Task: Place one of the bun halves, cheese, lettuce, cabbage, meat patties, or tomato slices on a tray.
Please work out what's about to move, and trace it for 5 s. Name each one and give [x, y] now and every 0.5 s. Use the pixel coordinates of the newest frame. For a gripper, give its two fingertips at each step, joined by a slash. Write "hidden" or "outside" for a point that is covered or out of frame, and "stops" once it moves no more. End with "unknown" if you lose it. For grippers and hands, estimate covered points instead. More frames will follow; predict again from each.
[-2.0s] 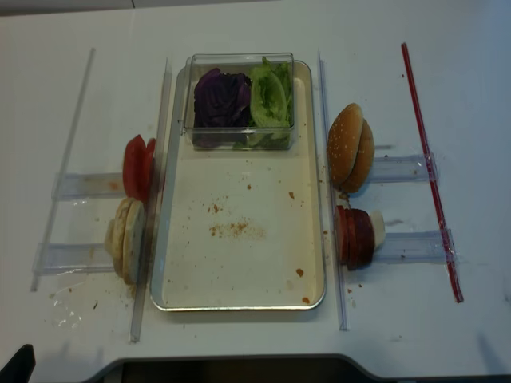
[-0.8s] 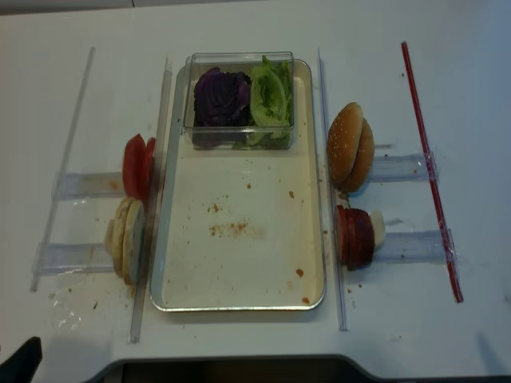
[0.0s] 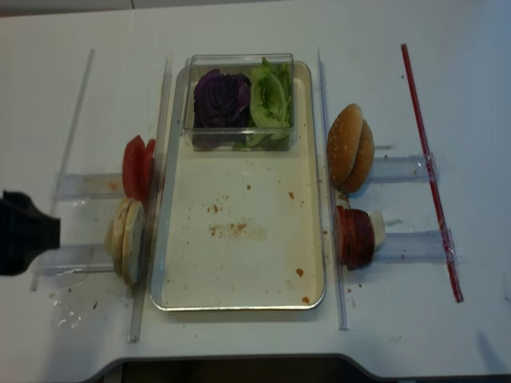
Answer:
pale bottom bun half: [133, 242] [133, 242] [133, 242] [133, 242] [134, 242] [135, 242] [133, 241] [133, 230] [147, 211] [180, 207] [217, 204]
black robot gripper: [38, 252]/[2, 257] [57, 253]/[20, 255] [113, 245]/[76, 243] [144, 238]/[109, 236] [157, 239]/[123, 235] [154, 242]/[127, 237] [140, 240]/[126, 237] [138, 229]/[125, 225] [151, 207]/[138, 204] [183, 203]/[169, 200] [219, 201]/[205, 199]

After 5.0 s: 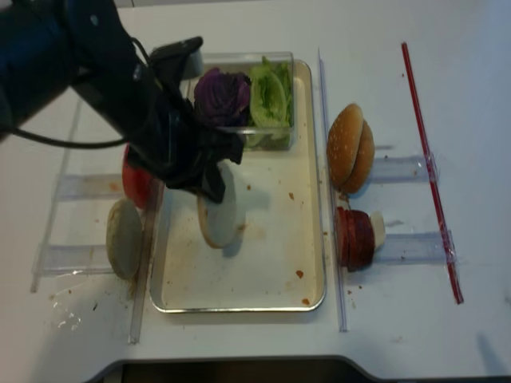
pale bottom bun half: [217, 204] [238, 197] [243, 200] [244, 204] [245, 208] [245, 211] [245, 214] [244, 217] stops
black robot gripper: [219, 201]/[205, 199] [240, 194]/[226, 195] [243, 196]/[230, 200] [245, 200]/[232, 204] [245, 204]/[231, 208] [242, 206]/[224, 211] [238, 208]/[217, 215] [232, 209]/[207, 215] [212, 199]/[184, 203] [188, 168]/[158, 169] [140, 139]/[107, 139]

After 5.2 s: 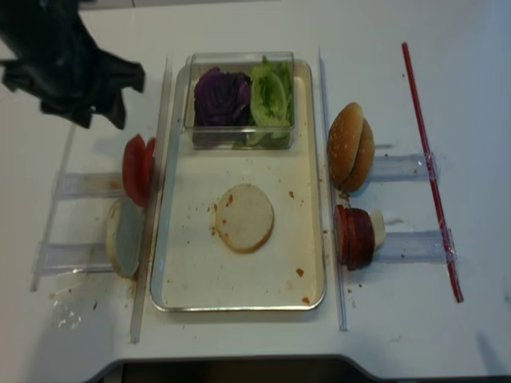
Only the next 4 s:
black robot gripper: [121, 128]/[86, 127] [85, 179]/[51, 180] [48, 231]/[17, 233] [33, 286]/[0, 290] [29, 331]/[0, 335] [21, 348]/[0, 352] [20, 351]/[0, 354] [22, 344]/[0, 348] [22, 343]/[0, 347]

